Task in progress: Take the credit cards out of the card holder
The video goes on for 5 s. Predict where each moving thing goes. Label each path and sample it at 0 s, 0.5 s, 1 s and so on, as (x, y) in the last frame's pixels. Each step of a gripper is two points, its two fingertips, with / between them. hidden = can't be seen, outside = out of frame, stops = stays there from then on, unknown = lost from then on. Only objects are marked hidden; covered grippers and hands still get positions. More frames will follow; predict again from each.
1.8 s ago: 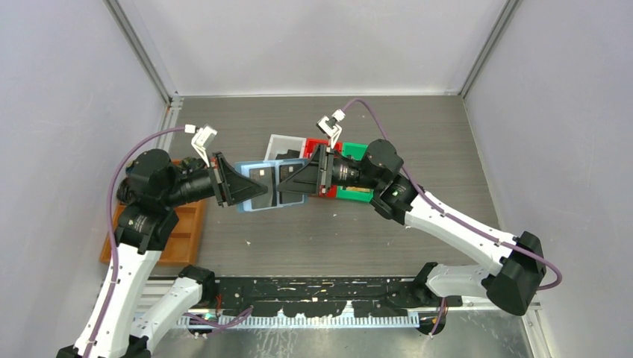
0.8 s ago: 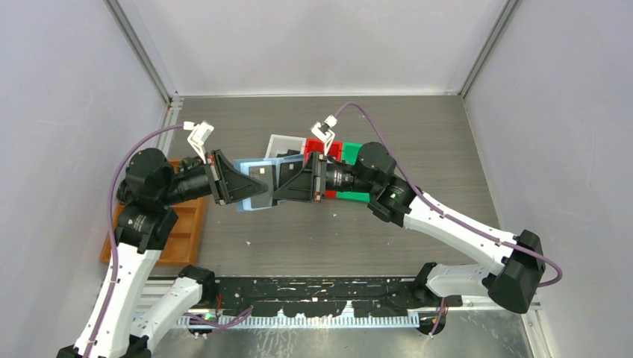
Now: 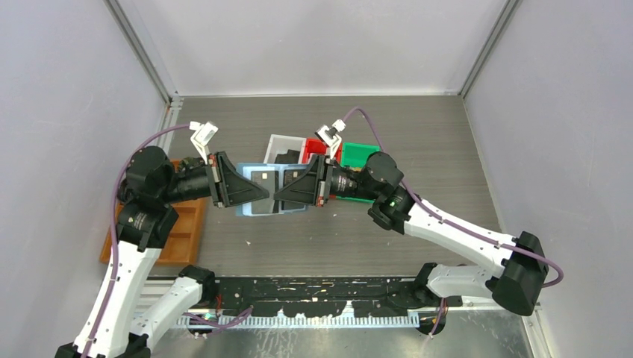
light blue card holder: (272, 189) (271, 187) (271, 187) (271, 187) (271, 187) (269, 186) (267, 185) (265, 184) (261, 175) (255, 158) (254, 156)
black credit card: (263, 192) (264, 188) (276, 189) (292, 186) (319, 180) hidden hidden hidden hidden (286, 167) hidden
black credit card: (294, 189) (294, 186) (294, 185) (294, 185) (293, 185) (292, 183) (290, 181) (289, 180) (285, 170) (278, 151) (277, 147)
robot's left gripper: (268, 190)/(268, 192) (268, 189)/(268, 190) (268, 189)/(268, 190) (267, 188)/(267, 189) (267, 189)/(267, 190) (264, 188)/(264, 190) (263, 190)/(263, 192) (261, 185)/(261, 187) (260, 183)/(260, 185) (254, 159)/(255, 160) (254, 159)/(255, 160)
robot's right gripper: (275, 193)/(275, 193) (275, 189)/(275, 189) (286, 191)/(286, 191) (277, 182)/(276, 182) (328, 173)/(328, 173) (314, 168)/(315, 168) (281, 144)/(281, 144) (282, 153)/(291, 156) (301, 133)/(320, 138) (315, 169)/(320, 172) (274, 168)/(270, 164)

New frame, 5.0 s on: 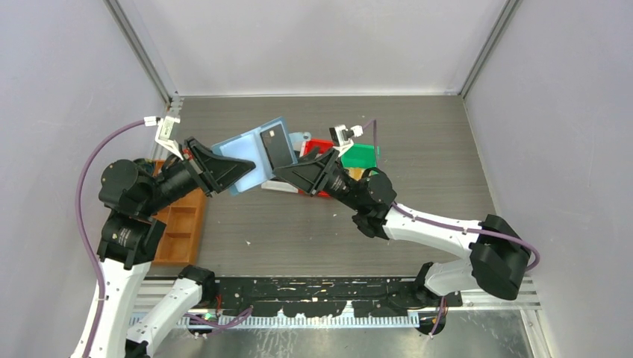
light blue card holder: (254, 156) (265, 160) (274, 213) (275, 224) (274, 223) (279, 203) (280, 201) (285, 211) (283, 215) (283, 208) (277, 185)
black credit card: (277, 147) (284, 151) (276, 200) (273, 209) (271, 208) (273, 188) (269, 188) (269, 203) (266, 208) (266, 203) (264, 183)
robot's left gripper: (253, 159)/(254, 160) (247, 162)/(258, 172) (256, 179)/(260, 196) (262, 194)/(263, 208) (267, 205)/(267, 207) (267, 185)/(267, 186) (266, 190)/(267, 196) (268, 202)/(267, 205) (268, 208)/(266, 213) (268, 202)/(268, 203) (264, 180)/(265, 180)
robot's right gripper: (274, 167)/(270, 164) (283, 166)/(283, 165) (286, 210)/(286, 209) (286, 219)/(286, 218) (276, 219)/(278, 214) (286, 187)/(286, 186) (282, 185)/(283, 185) (280, 198)/(281, 198) (276, 202)/(276, 202) (276, 187)/(281, 180) (294, 154)/(299, 155)

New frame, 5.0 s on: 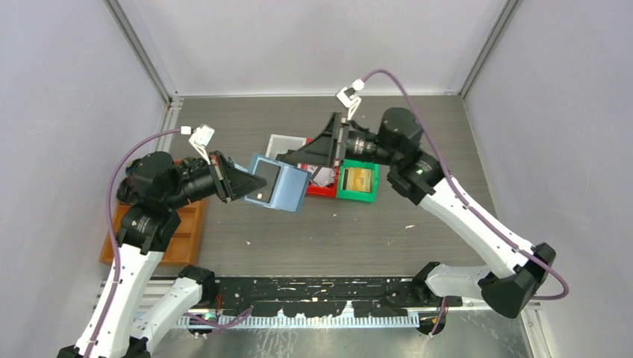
black credit card: (264, 181) (265, 181) (265, 181) (266, 180) (269, 182) (268, 180) (268, 179) (273, 181) (278, 183) (278, 182) (294, 187)
robot's right gripper: (289, 158)/(294, 159) (270, 185)/(277, 187) (271, 188)/(278, 189) (271, 184)/(272, 184) (278, 187)/(278, 187) (284, 189)/(283, 189) (276, 186)/(276, 186) (280, 190)/(280, 190) (285, 192)/(285, 192) (280, 188)/(278, 188) (297, 191)/(297, 191)

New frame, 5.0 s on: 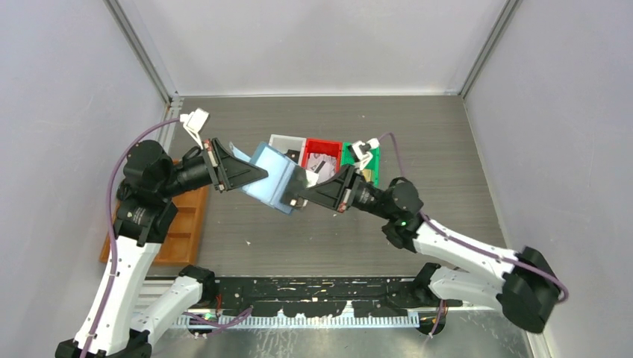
light blue card holder: (273, 178) (273, 179) (274, 200) (274, 208) (276, 211) (278, 215) (271, 218) (260, 226) stops
black credit card: (296, 187) (312, 158) (287, 162) (281, 167) stops
robot's left gripper: (266, 171)/(267, 171) (266, 176)/(266, 176) (265, 192)/(265, 193) (262, 201)/(263, 203) (264, 202)/(264, 204) (265, 200)/(265, 202) (269, 212)/(269, 214) (260, 207)/(262, 217) (237, 172)/(253, 194) (207, 190)/(233, 196) (206, 177)/(232, 179)
robot's right gripper: (300, 190)/(300, 190) (315, 162)/(315, 162) (289, 162)/(289, 162) (285, 157)/(297, 159) (293, 149)/(304, 148) (293, 208)/(292, 203) (308, 195)/(326, 198) (339, 180)/(362, 187) (376, 162)/(404, 173) (434, 168)/(458, 188) (433, 176)/(456, 193)

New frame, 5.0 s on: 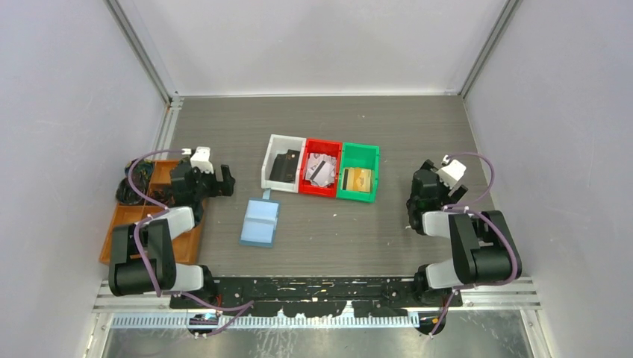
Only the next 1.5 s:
robot's right gripper: (432, 175)/(455, 192) (418, 171)/(443, 184) (415, 168)/(441, 179) (415, 168)/(440, 179)

